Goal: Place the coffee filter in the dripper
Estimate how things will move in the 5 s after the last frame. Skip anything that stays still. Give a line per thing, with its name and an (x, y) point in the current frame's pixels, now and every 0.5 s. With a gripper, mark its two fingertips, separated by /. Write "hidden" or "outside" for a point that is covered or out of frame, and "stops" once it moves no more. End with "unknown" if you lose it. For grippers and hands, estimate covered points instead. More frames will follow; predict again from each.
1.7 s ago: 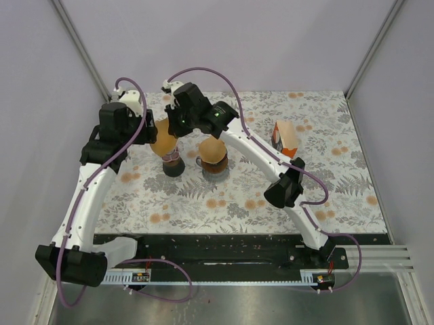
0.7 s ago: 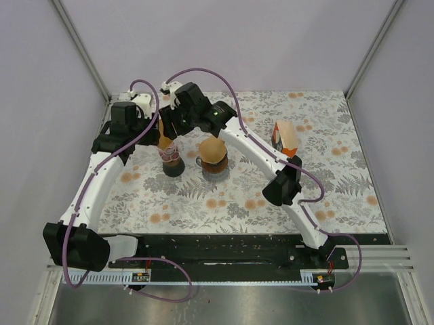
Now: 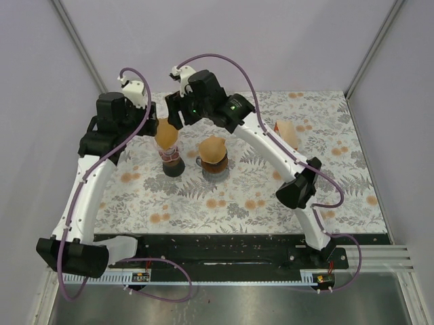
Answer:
robot's left gripper: (142, 118)/(158, 121) (169, 125)/(169, 125) (169, 138)/(169, 138) (171, 149)/(171, 149) (172, 149)/(172, 149) (169, 139)/(174, 142) (166, 135)/(174, 140) (163, 133)/(173, 139) (160, 126)/(172, 134) (146, 127)/(161, 134) (146, 135)/(161, 141)
robot's right gripper: (170, 121)/(184, 112) (222, 107)/(242, 101) (234, 105)/(254, 100) (234, 107)/(254, 102) (234, 108)/(254, 103) (234, 108)/(254, 103) (233, 109)/(254, 104) (222, 108)/(237, 105) (184, 128)/(196, 124) (173, 129)/(183, 125) (174, 136)/(185, 132)

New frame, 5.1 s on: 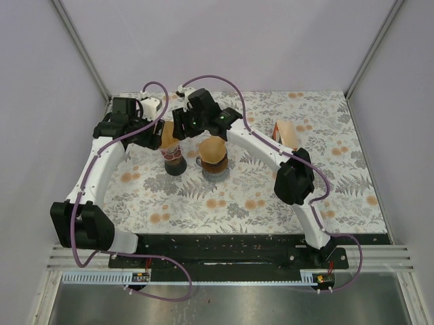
robot's left gripper: (146, 137)/(160, 143) (147, 136)/(161, 142) (147, 137)/(161, 143) (142, 131)/(156, 134) (144, 134)/(154, 137) (144, 135)/(156, 139) (150, 126)/(163, 131) (159, 132)/(163, 134) (156, 130)/(166, 136) (163, 131)/(165, 132) (158, 130)/(167, 134)

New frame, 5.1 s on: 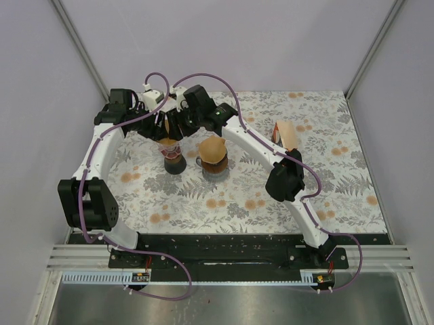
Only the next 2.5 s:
robot's left gripper: (157, 130)/(168, 135) (150, 124)/(167, 133) (140, 116)/(161, 124) (102, 120)/(129, 121) (110, 154)/(133, 150) (117, 158)/(139, 153)
robot's right gripper: (169, 138)/(179, 132) (168, 136)/(180, 128) (176, 121)/(191, 110) (274, 106)/(296, 105) (304, 136)/(326, 141) (309, 146)/(329, 152)

